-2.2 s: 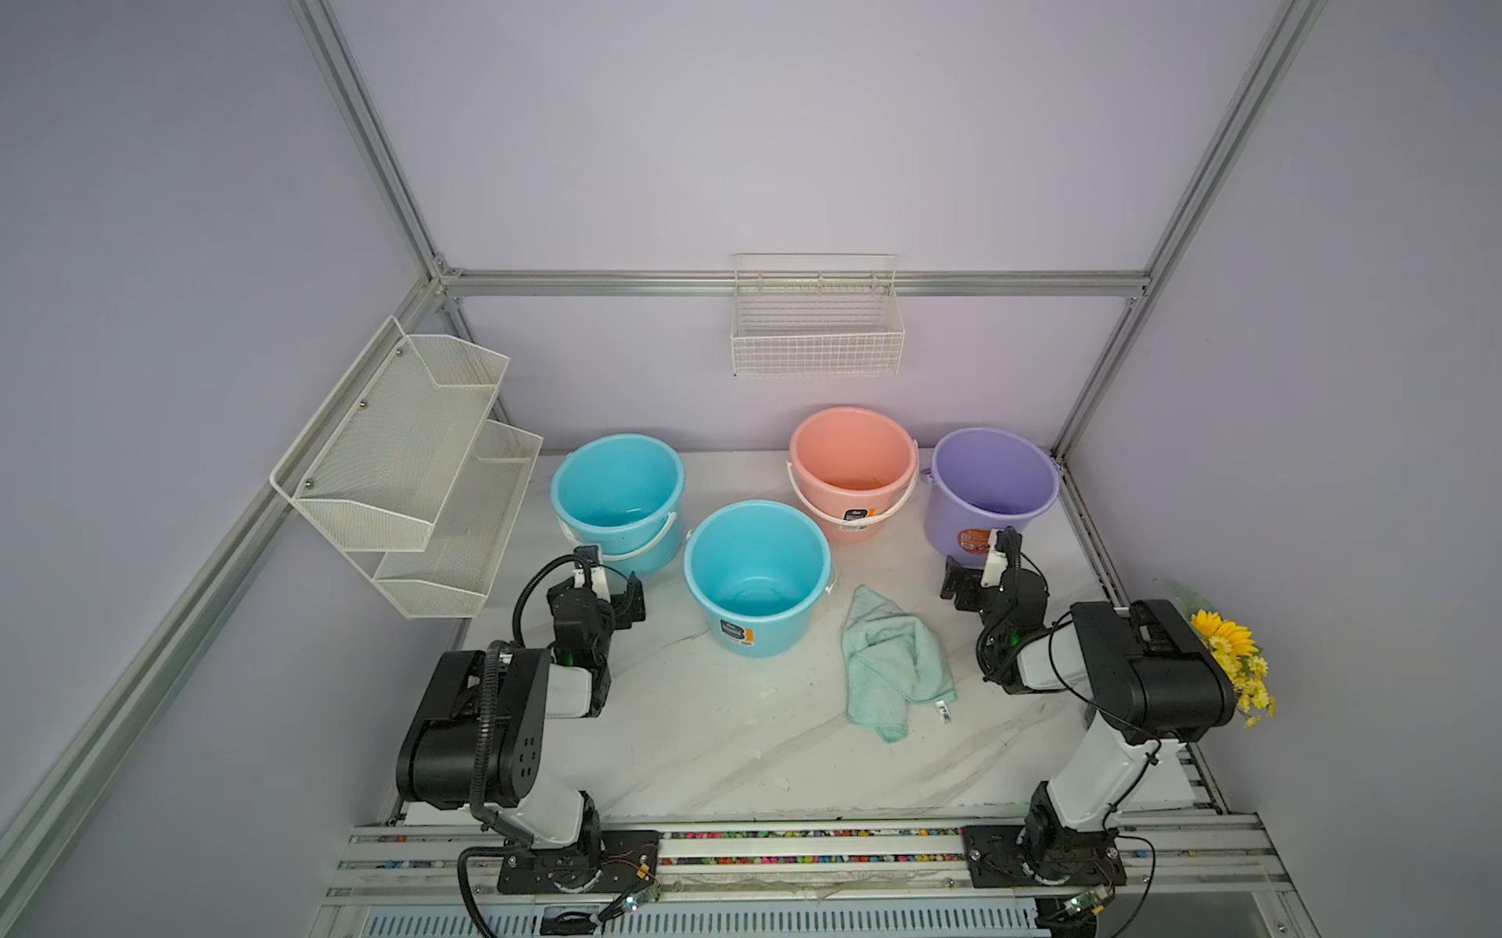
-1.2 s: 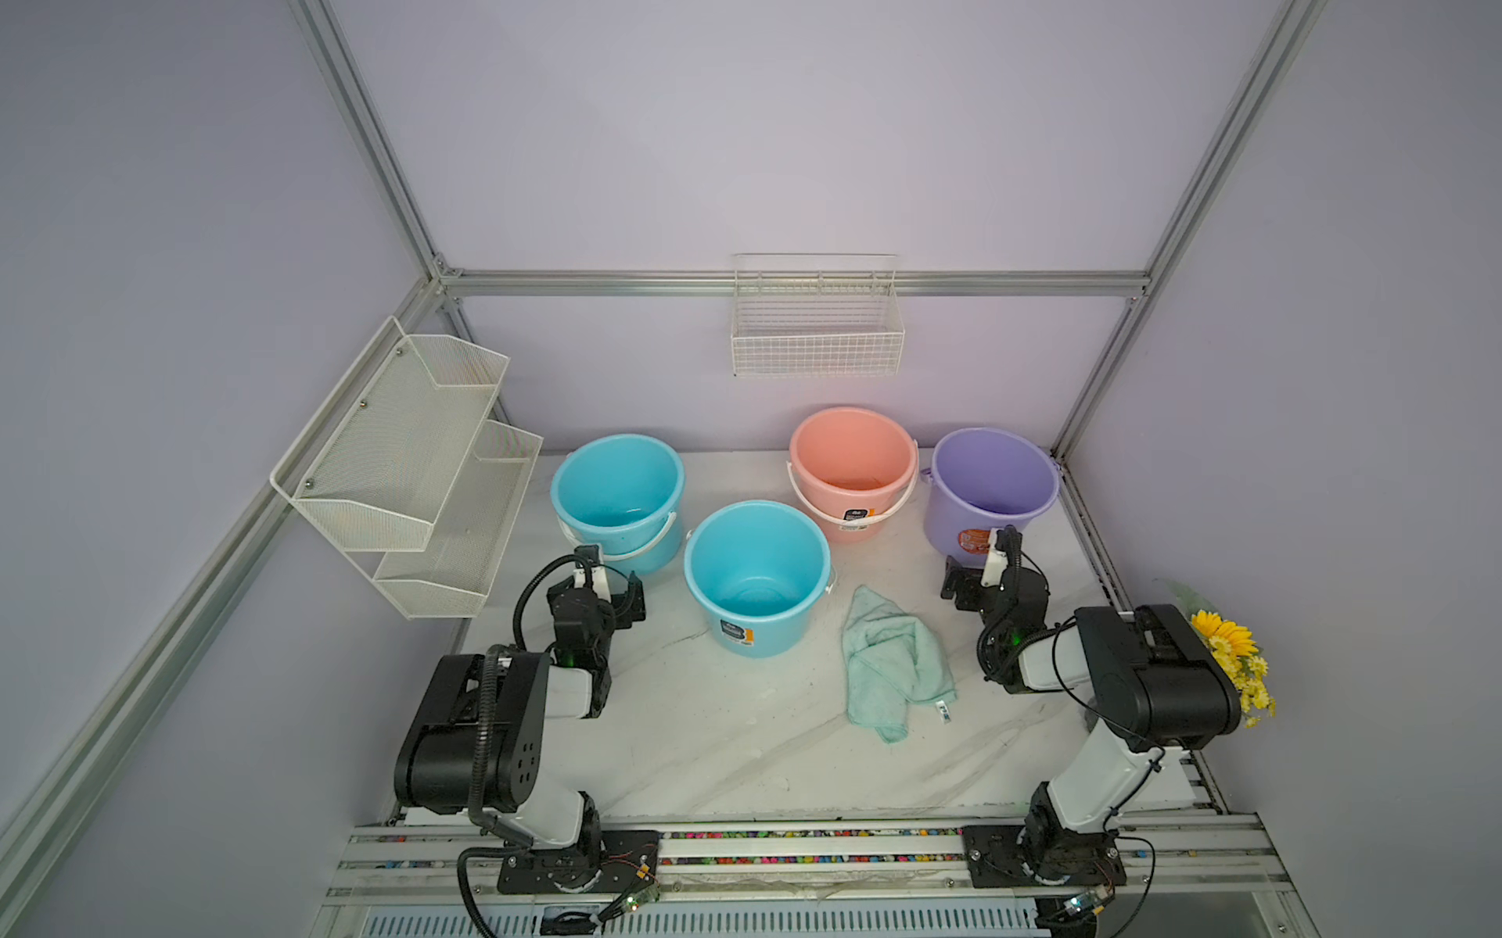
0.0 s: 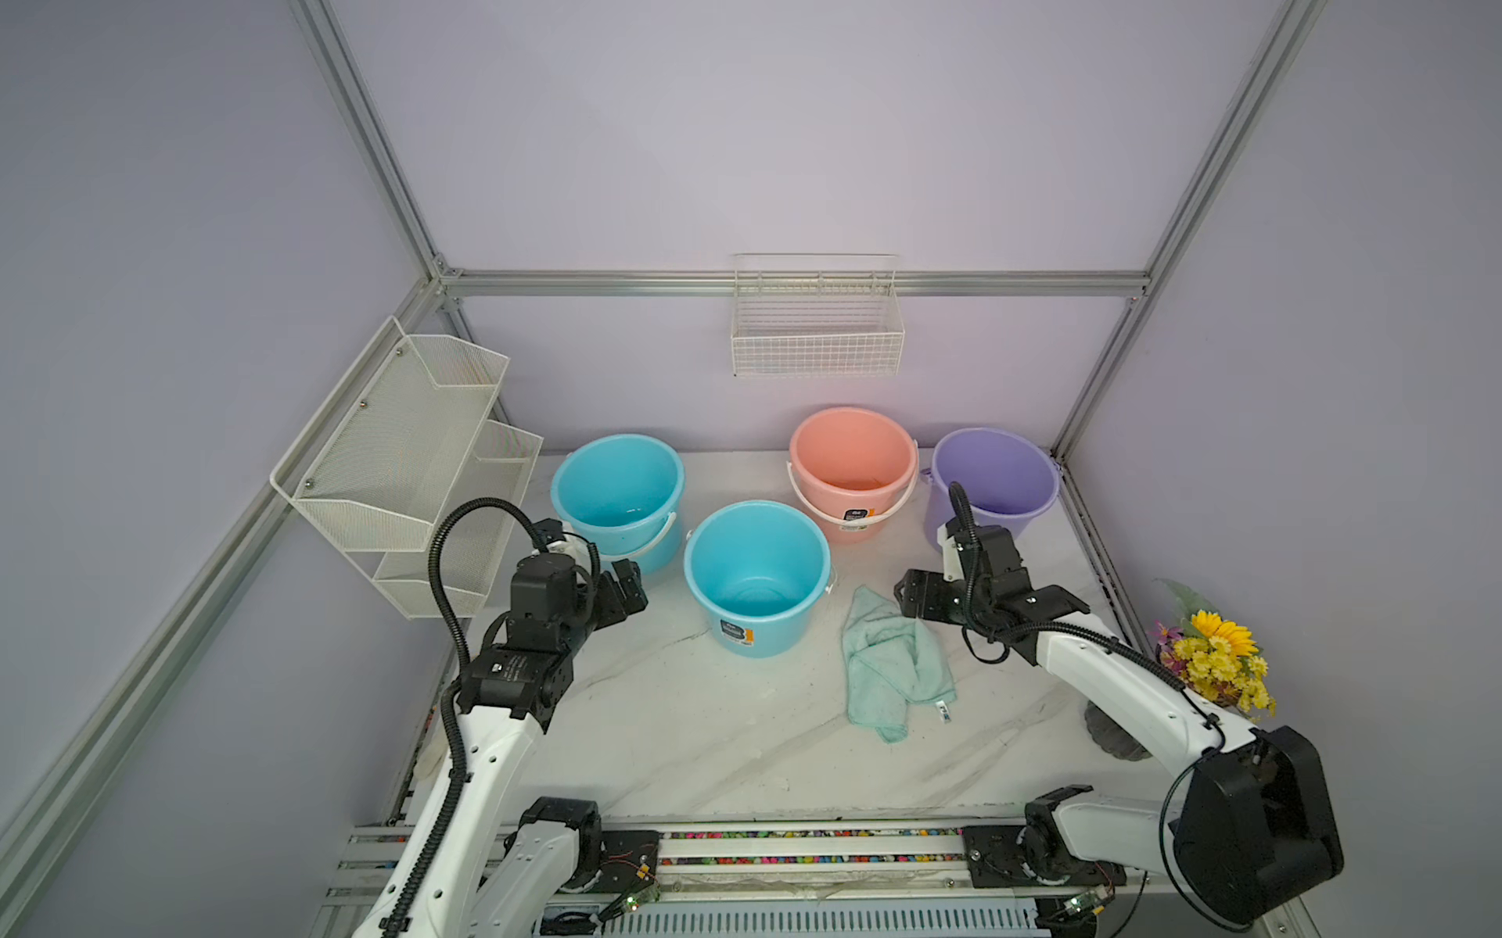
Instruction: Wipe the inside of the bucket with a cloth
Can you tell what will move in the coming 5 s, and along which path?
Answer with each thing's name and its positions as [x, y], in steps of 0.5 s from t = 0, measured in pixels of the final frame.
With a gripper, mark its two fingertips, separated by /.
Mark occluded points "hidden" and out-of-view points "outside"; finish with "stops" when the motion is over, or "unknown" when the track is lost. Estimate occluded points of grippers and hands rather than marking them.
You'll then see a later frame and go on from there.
light green cloth: [894, 664] [894, 664] [894, 664] [894, 664] [894, 664] [894, 666] [890, 664] [880, 630] [873, 576] [866, 520] [825, 516]
robot's left gripper: [576, 588]/[636, 568] [602, 603]/[657, 576] [606, 606]/[661, 579] [608, 608]/[663, 580] [614, 610]/[668, 583] [615, 610]/[669, 583] [619, 611]/[672, 584] [637, 607]/[690, 582] [657, 593]/[698, 573] [691, 580]/[706, 574] [711, 587]/[718, 585]
robot's right gripper: [896, 590]/[941, 596] [880, 631]/[929, 634] [861, 646]/[911, 642] [861, 660]/[890, 656] [873, 653]/[881, 652] [854, 668]/[881, 664] [877, 657]/[879, 656] [885, 609]/[888, 609] [895, 562]/[898, 562] [902, 486]/[905, 486] [849, 490]/[852, 489]

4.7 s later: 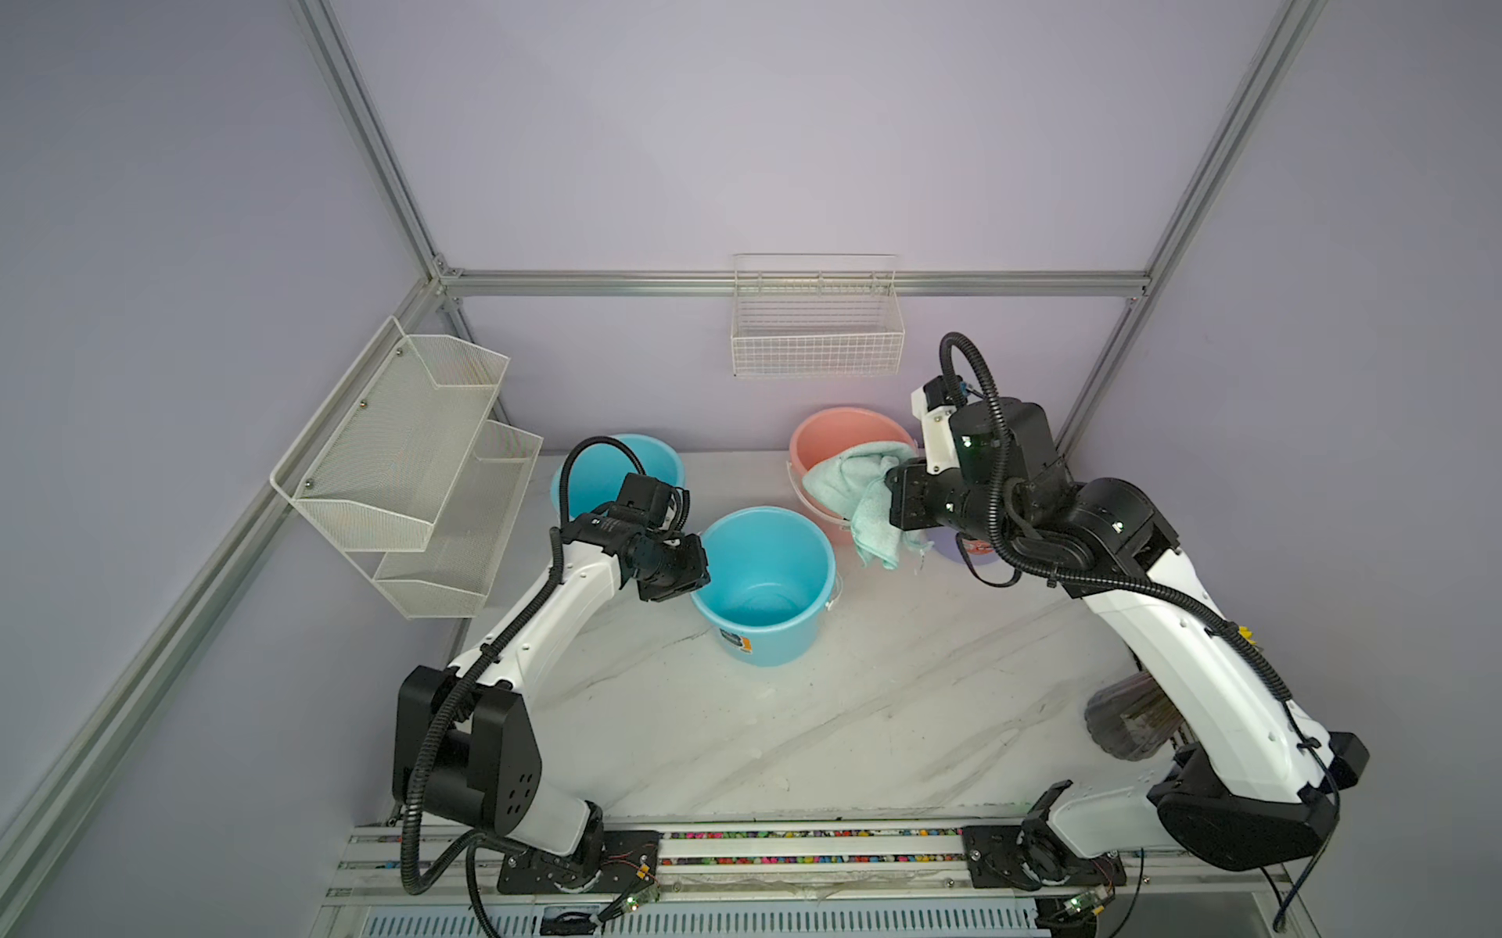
light green cloth: [864, 497] [807, 540] [784, 624] [790, 633] [796, 642] [800, 654] [802, 666] [803, 671] [803, 683] stops
blue plastic bucket: [765, 584] [780, 604] [796, 624] [799, 626] [803, 629] [806, 634] [810, 643] [812, 650] [811, 659] stops
robot's left gripper: [701, 581]/[709, 578] [720, 597]/[727, 595] [729, 615]/[736, 613] [736, 615]/[743, 614] [741, 617]/[748, 617] [744, 614]/[751, 615] [748, 617]/[755, 618] [749, 616]/[756, 617] [749, 623]/[756, 625] [754, 628]/[760, 631] [765, 625]/[771, 627]
robot's right gripper: [886, 478]/[889, 478] [816, 517]/[818, 516] [800, 606]/[802, 606] [790, 634]/[793, 633] [774, 635]/[807, 624] [789, 643]/[813, 598] [806, 668]/[808, 611] [808, 665]/[805, 606] [797, 673]/[790, 612] [791, 673]/[785, 627] [800, 633]/[800, 630]

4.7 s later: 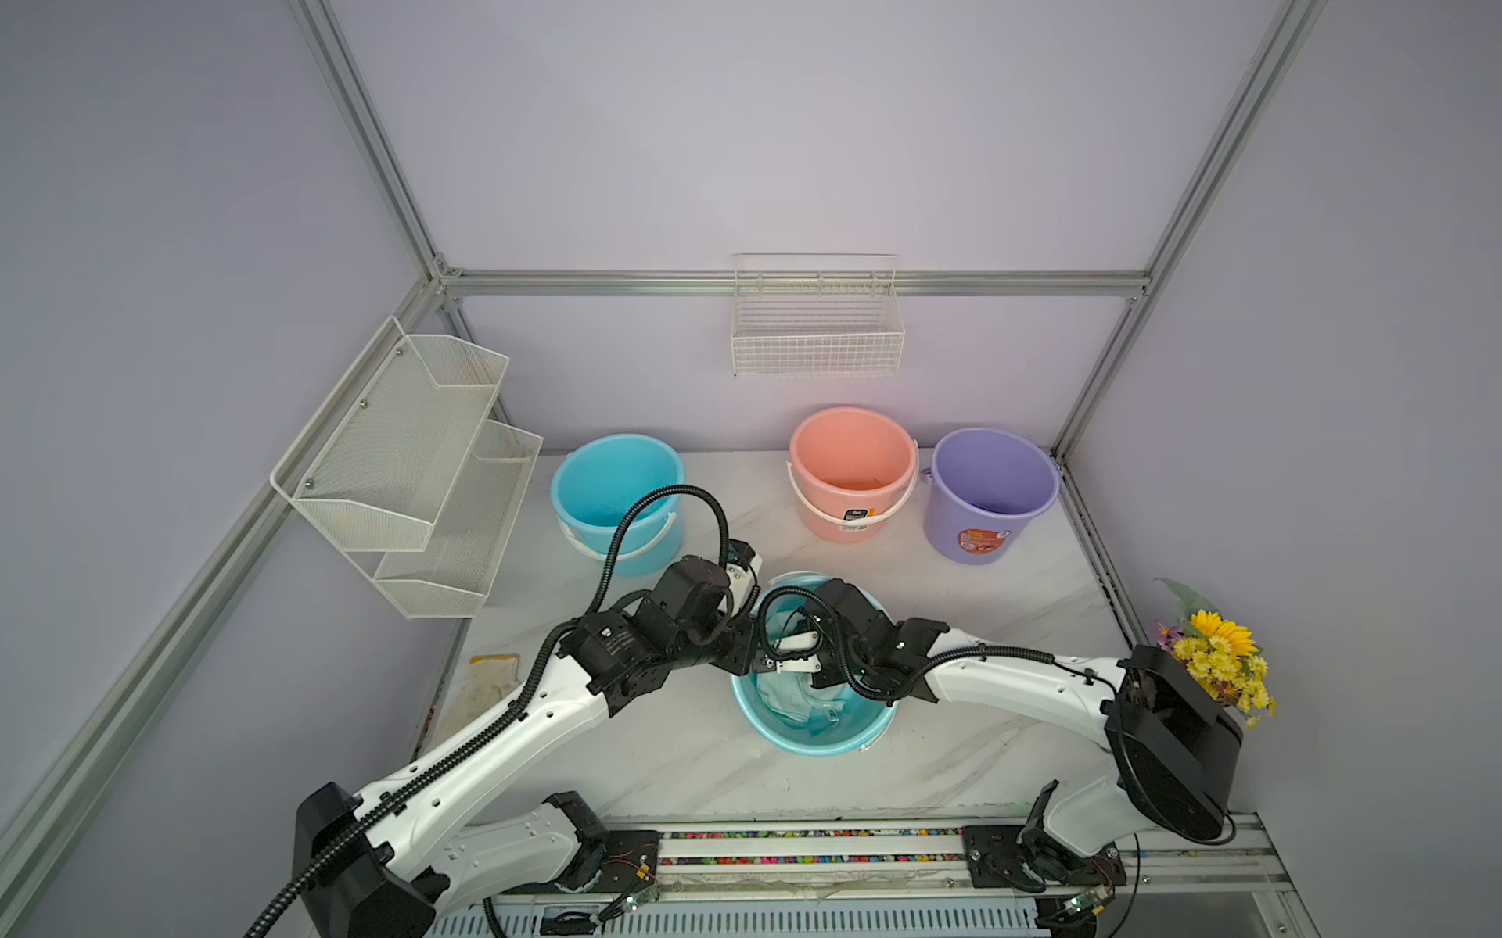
light green cloth: [803, 689] [805, 687] [817, 692] [807, 666] [821, 686] [831, 682] [814, 675] [824, 687] [805, 666] [814, 689] [807, 654]
robot's right gripper: [794, 648]/[792, 634] [788, 650]/[788, 647] [814, 670]/[813, 668] [811, 615]/[811, 613] [796, 669]/[795, 666] [834, 637]/[834, 634] [800, 644]/[800, 641] [835, 663]/[834, 660] [805, 623]/[805, 620] [810, 691]/[809, 688] [841, 642]/[840, 640]

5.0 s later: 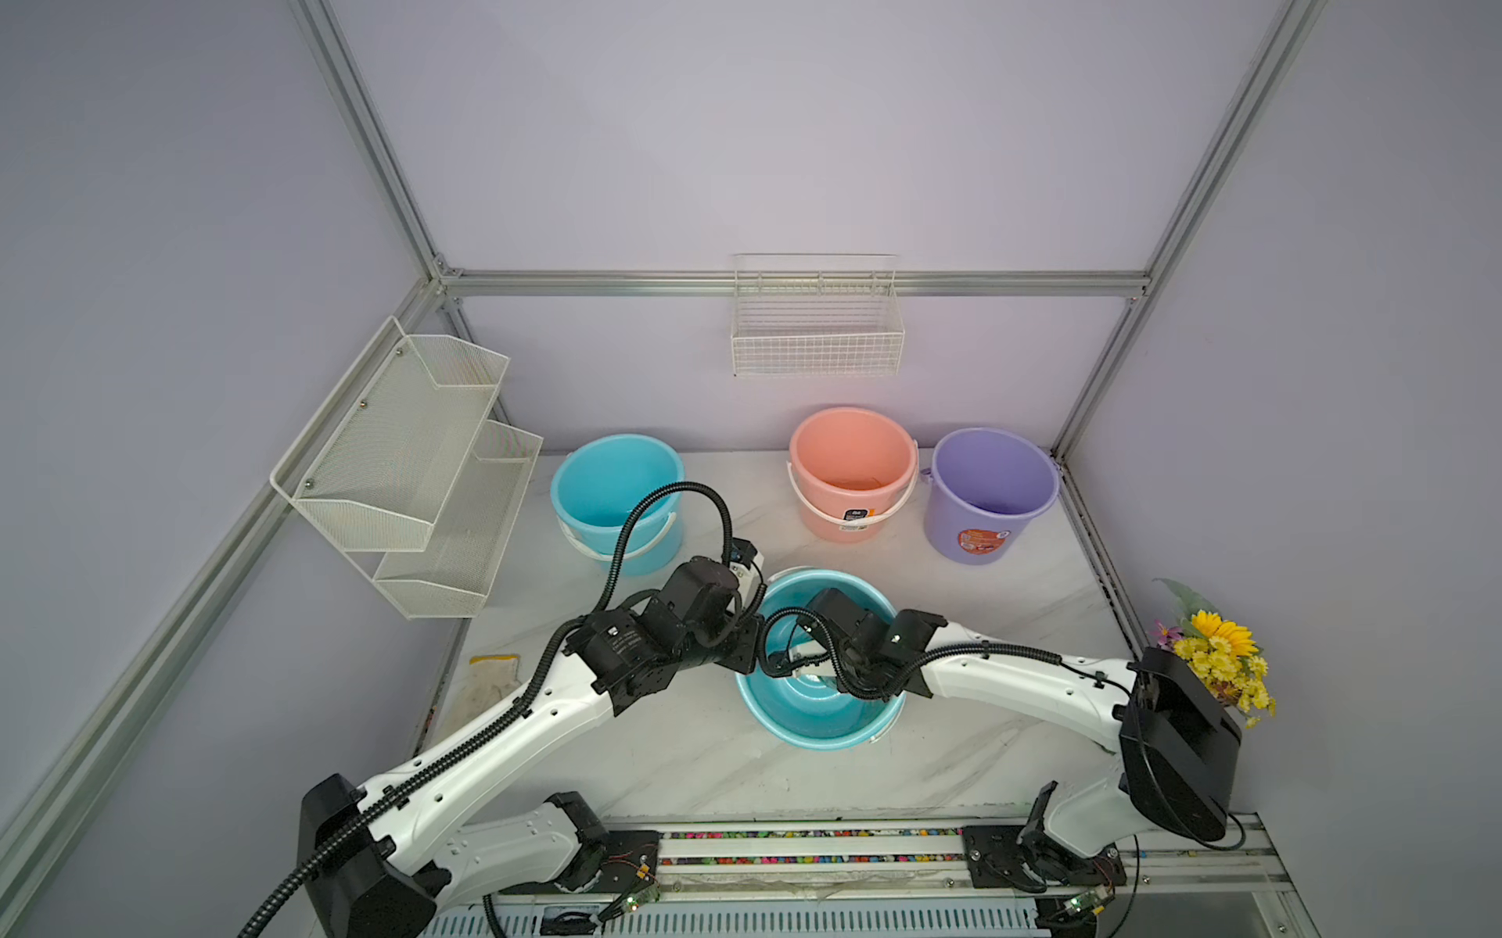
light green cloth: [807, 654] [801, 639] [799, 617] [801, 606] [802, 646] [804, 643] [806, 621] [804, 635] [801, 666] [800, 660] [810, 652]
robot's right gripper: [841, 643]/[841, 640] [793, 635]/[793, 633] [811, 599]/[811, 596] [798, 588]/[798, 585] [788, 619]/[788, 617] [789, 643]/[788, 641] [809, 607]/[809, 604] [809, 606]/[808, 604] [797, 641]/[796, 639] [806, 635]/[805, 633] [819, 606]/[819, 603]

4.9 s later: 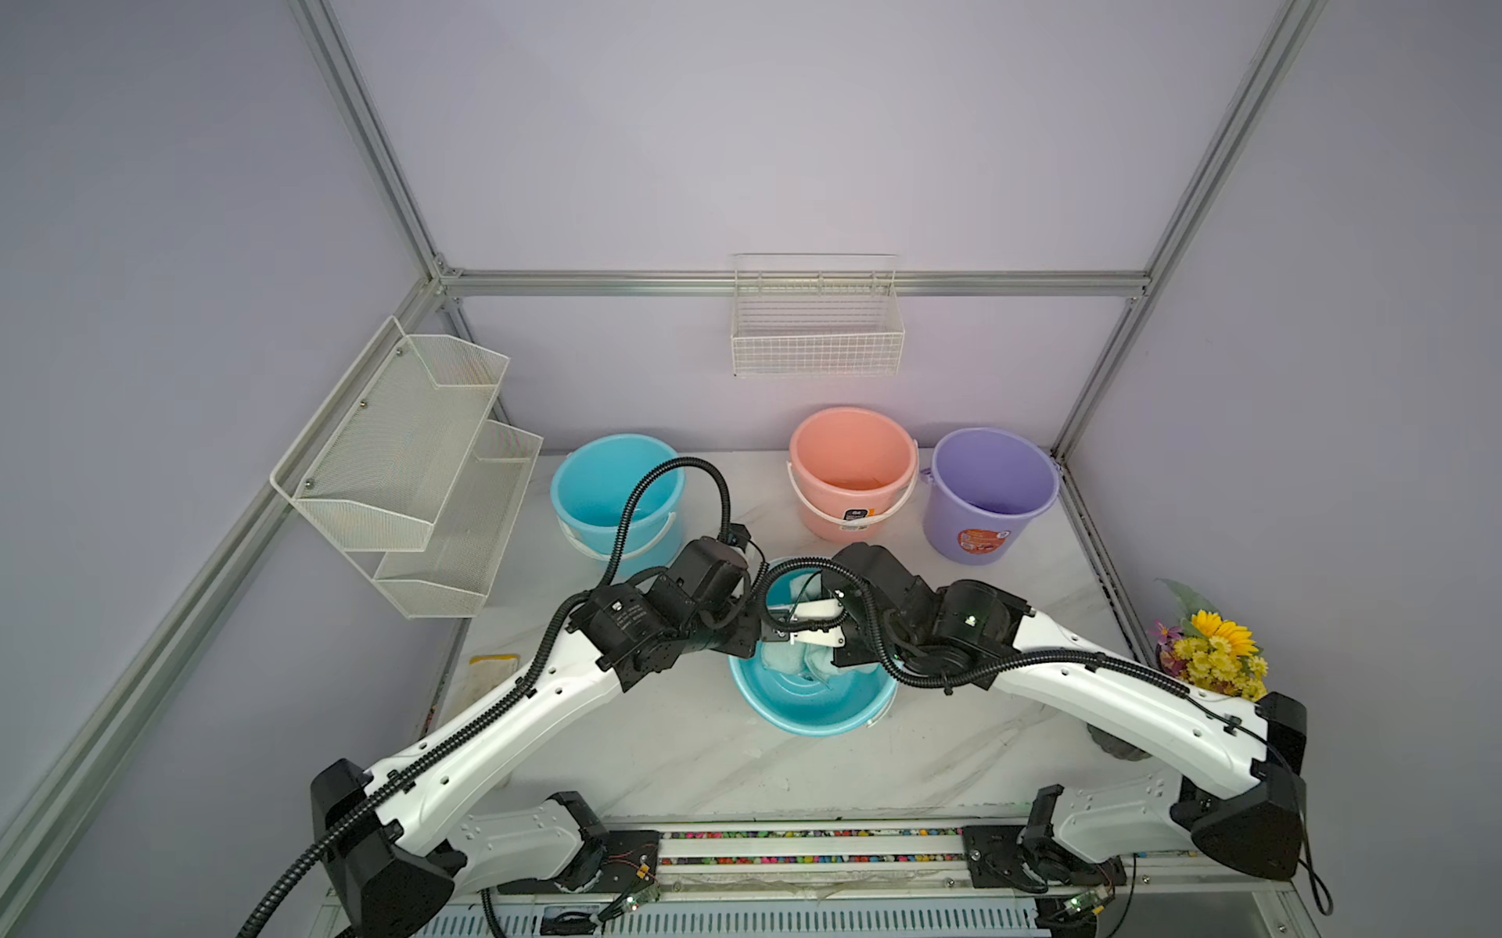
light green cloth: [805, 650] [829, 664] [822, 675] [817, 682] [817, 666] [816, 656] [810, 667] stops
robot's right gripper: [818, 610]/[817, 607] [839, 619]/[839, 616] [821, 658]/[820, 655] [810, 668]/[810, 665] [813, 644]/[813, 641] [828, 620]/[829, 616] [843, 635]/[845, 632] [817, 669]/[819, 668] [805, 673]/[807, 672] [811, 661]/[814, 661] [793, 659]/[795, 658]

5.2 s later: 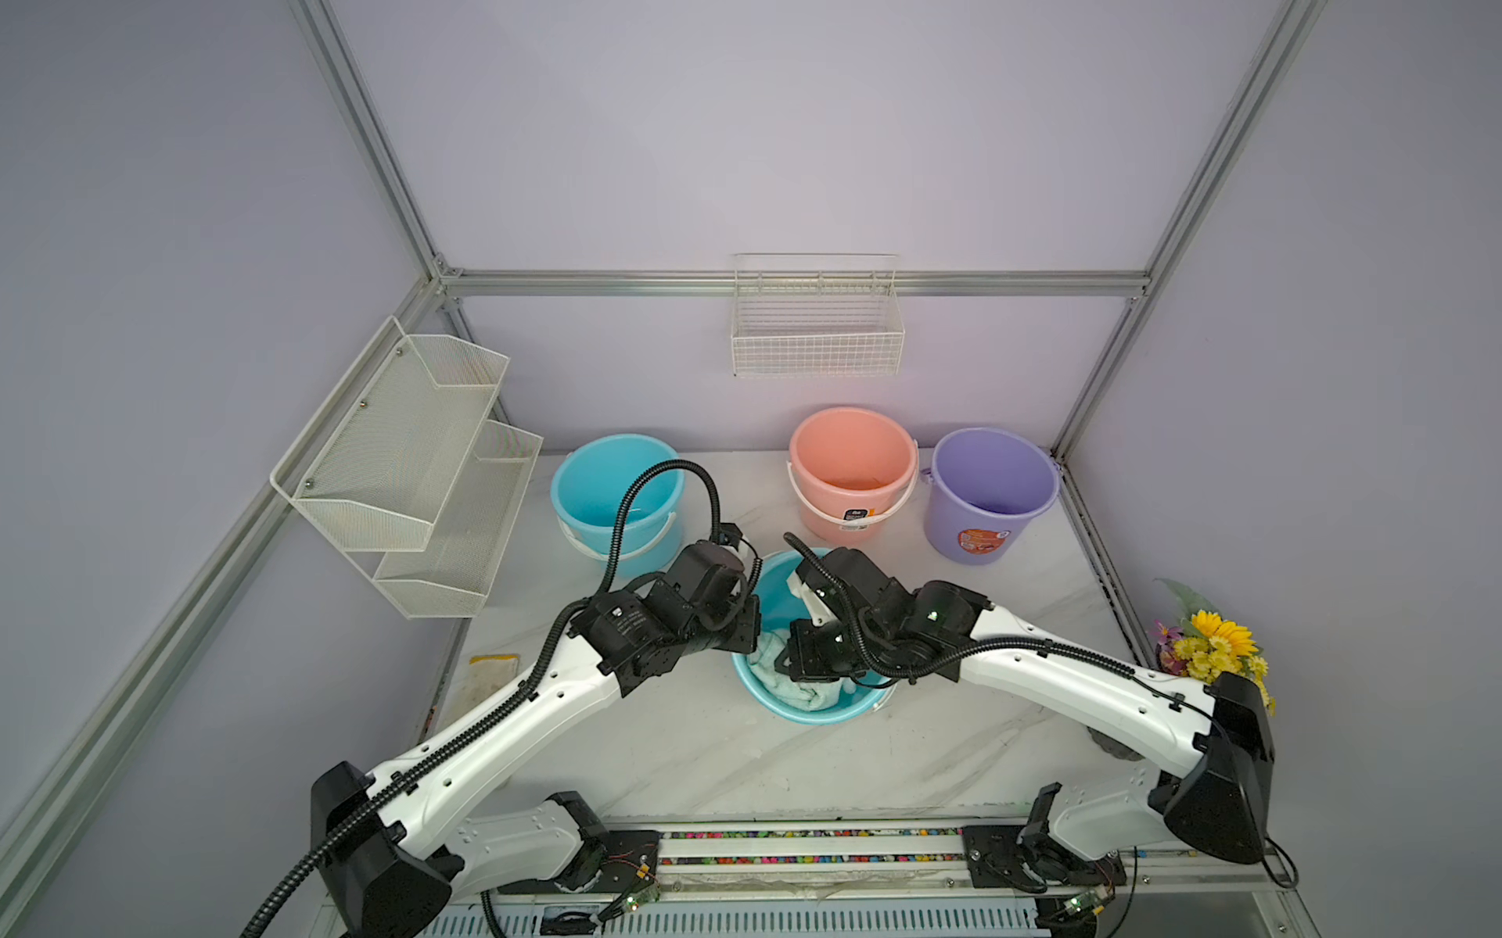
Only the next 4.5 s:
light green cloth: [800, 668] [793, 668] [789, 659] [784, 656] [784, 653] [789, 637] [798, 594] [793, 598] [791, 625] [799, 644]
robot's right gripper: [777, 668]/[780, 668] [758, 678]/[760, 678] [758, 667]/[760, 667] [752, 642]/[754, 643] [749, 642]/[750, 643] [770, 634]/[772, 634] [791, 583]/[792, 580] [771, 599]/[771, 596] [772, 617]/[771, 614] [783, 634]/[782, 632]

